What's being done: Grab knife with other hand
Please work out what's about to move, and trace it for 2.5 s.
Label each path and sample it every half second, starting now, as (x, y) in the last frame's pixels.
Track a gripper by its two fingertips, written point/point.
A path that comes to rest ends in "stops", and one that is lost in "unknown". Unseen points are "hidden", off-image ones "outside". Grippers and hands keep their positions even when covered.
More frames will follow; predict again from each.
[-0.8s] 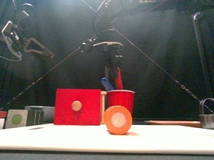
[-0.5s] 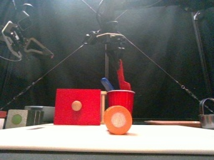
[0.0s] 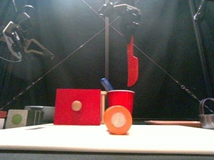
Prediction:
red plastic knife: (132, 63) (127, 57) (121, 54) (115, 60) (114, 63) (114, 62)
left gripper: (53, 57)/(52, 58) (65, 50)/(63, 52) (78, 47)/(77, 51) (98, 55)/(95, 65) (102, 63)/(98, 68) (101, 68)/(100, 69)
right gripper: (128, 44)/(131, 43) (135, 38)/(138, 38) (140, 34)/(142, 36) (138, 41)/(140, 43) (135, 43)/(138, 45) (134, 41)/(137, 43)

